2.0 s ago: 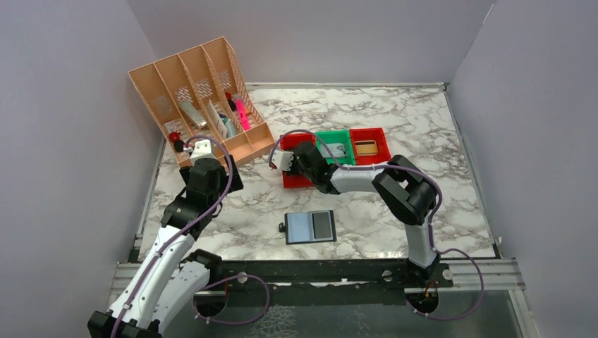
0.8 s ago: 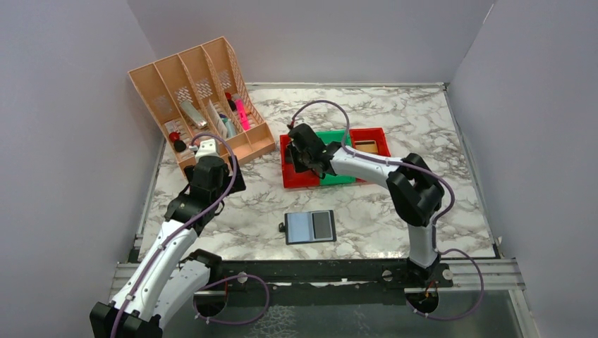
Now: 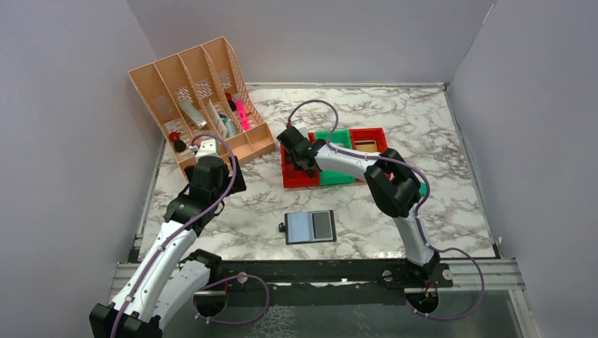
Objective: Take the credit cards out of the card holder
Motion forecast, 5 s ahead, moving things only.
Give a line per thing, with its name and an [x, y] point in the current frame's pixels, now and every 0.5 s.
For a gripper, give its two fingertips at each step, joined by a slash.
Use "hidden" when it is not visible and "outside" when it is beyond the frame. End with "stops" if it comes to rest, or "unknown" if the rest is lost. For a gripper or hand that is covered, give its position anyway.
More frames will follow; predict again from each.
card holder with blue sleeves: [310, 227] [310, 227] [310, 227] [310, 227] [306, 228] [302, 230] stops
black credit card: [321, 225] [321, 225] [321, 225] [321, 225] [318, 226] [313, 225] [310, 224] stops
robot's left gripper: [211, 182]/[239, 176] [212, 182]/[239, 176] [220, 182]/[247, 178] [270, 190]/[286, 191] [307, 210]/[315, 212] [305, 218]/[313, 219] [294, 221]/[307, 220] [300, 223]/[303, 223] stops
robot's right gripper: [303, 163]/[304, 162] [302, 162]/[303, 161] [305, 172]/[313, 170] [319, 221]/[330, 220] [323, 224]/[327, 225] [318, 222]/[319, 223] stops

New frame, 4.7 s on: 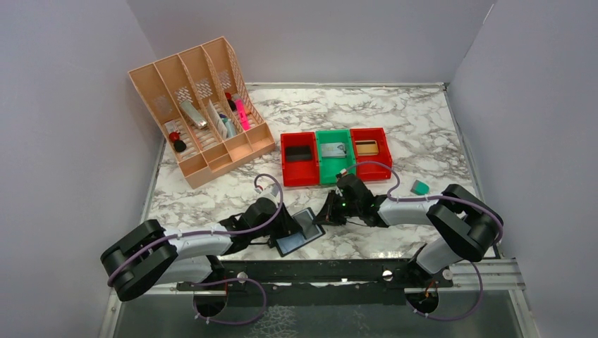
card holder with blue sleeves: [298, 232] [298, 232] [303, 223] [307, 224] stops
black credit card: [306, 225] [306, 225] [313, 221] [312, 223] [309, 224] [306, 223] [304, 223] [301, 222] [298, 220] [295, 219] [293, 218]
robot's left gripper: [298, 228]/[302, 228] [301, 227]/[301, 227] [309, 219]/[309, 219] [304, 223]/[304, 223] [303, 223]/[303, 223] [299, 223]/[305, 224] [303, 222]/[305, 222] [299, 222]/[302, 222] [300, 220]/[300, 220] [297, 218]/[297, 218] [295, 216]/[295, 216]
robot's right gripper: [314, 222]/[315, 222] [315, 222]/[316, 222] [322, 222]/[323, 222] [328, 222]/[330, 223] [316, 224]/[318, 224] [315, 221]/[316, 222] [314, 221]/[315, 221] [314, 221]/[316, 221] [315, 220]/[316, 221] [320, 219]/[322, 219] [308, 220]/[311, 220]

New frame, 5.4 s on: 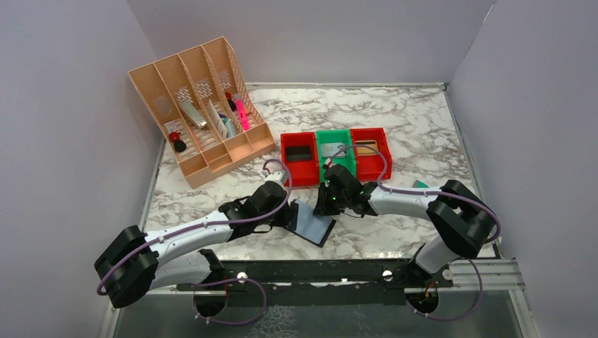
black credit card: [291, 217] [291, 217] [290, 215] [293, 211] [297, 209] [301, 208] [304, 207] [305, 207] [305, 207] [307, 206] [312, 201]
robot's left gripper: [293, 216]/[293, 216] [293, 217]/[293, 217] [292, 215]/[292, 215] [295, 212]/[295, 212] [295, 201]/[295, 201] [301, 205]/[301, 205] [304, 206]/[304, 206] [305, 207]/[305, 207] [303, 208]/[304, 208] [295, 207]/[302, 208] [278, 204]/[292, 205]
robot's right gripper: [315, 212]/[318, 212] [306, 213]/[313, 212] [304, 225]/[311, 224] [314, 208]/[320, 207] [327, 204]/[336, 204] [317, 211]/[321, 210] [309, 211]/[310, 211] [307, 210]/[308, 210] [308, 209]/[308, 209] [309, 208]/[309, 208] [315, 205]/[315, 205]

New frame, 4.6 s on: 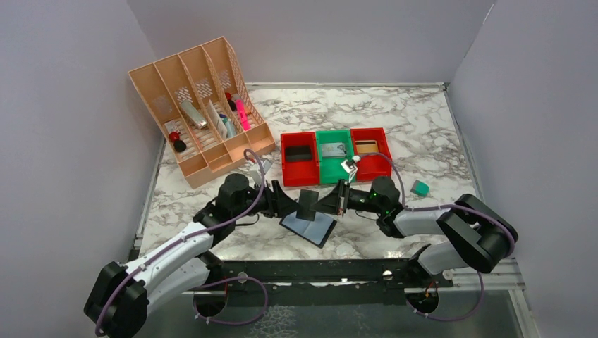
black credit card: [307, 205] [314, 200] [323, 184] [321, 166] [311, 155] hidden hidden hidden hidden hidden hidden
robot's left gripper: [293, 204]/[301, 205] [273, 201]/[291, 203] [243, 185]/[270, 185] [229, 182]/[257, 180] [223, 182]/[251, 178] stops
robot's right gripper: [310, 208]/[310, 208] [316, 202]/[316, 202] [325, 187]/[325, 187] [321, 168]/[321, 168] [309, 154]/[309, 154] [303, 151]/[304, 151] [300, 150]/[301, 149] [299, 152]/[300, 151] [298, 154]/[299, 151] [297, 157]/[299, 153] [297, 159]/[302, 150]

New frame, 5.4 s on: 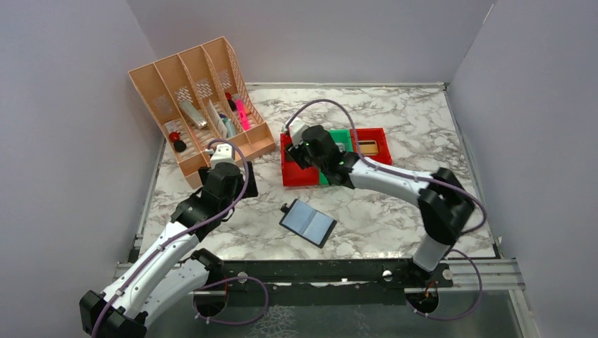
robot's left gripper: [224, 183]/[252, 180] [255, 184]/[278, 187] [281, 204]/[295, 207] [288, 216]/[301, 219] [291, 221]/[301, 223] [292, 221]/[300, 223] [289, 218]/[302, 221] [287, 220]/[302, 223] [289, 220]/[305, 224] [294, 220]/[305, 223] [304, 221]/[311, 223]
robot's right gripper: [295, 154]/[305, 145] [315, 213]/[325, 212] [317, 226]/[326, 228] [319, 230]/[325, 232] [319, 227]/[328, 230] [313, 221]/[315, 221] stops

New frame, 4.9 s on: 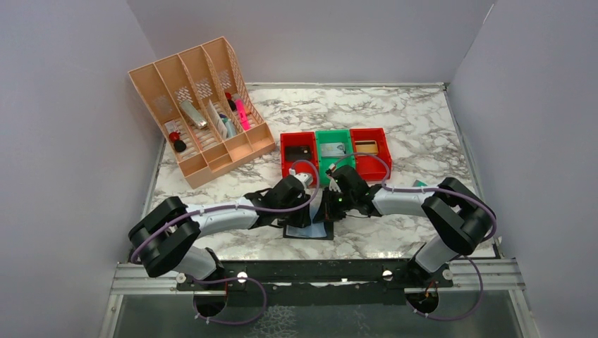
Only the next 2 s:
robot's left gripper: [305, 221]/[311, 223] [289, 213]/[306, 217] [281, 205]/[299, 208] [279, 206]/[297, 210] [264, 197]/[290, 200]
robot's right gripper: [314, 221]/[315, 221] [318, 213]/[326, 213] [319, 203]/[326, 202] [330, 210]/[337, 210] [355, 175]/[368, 176]

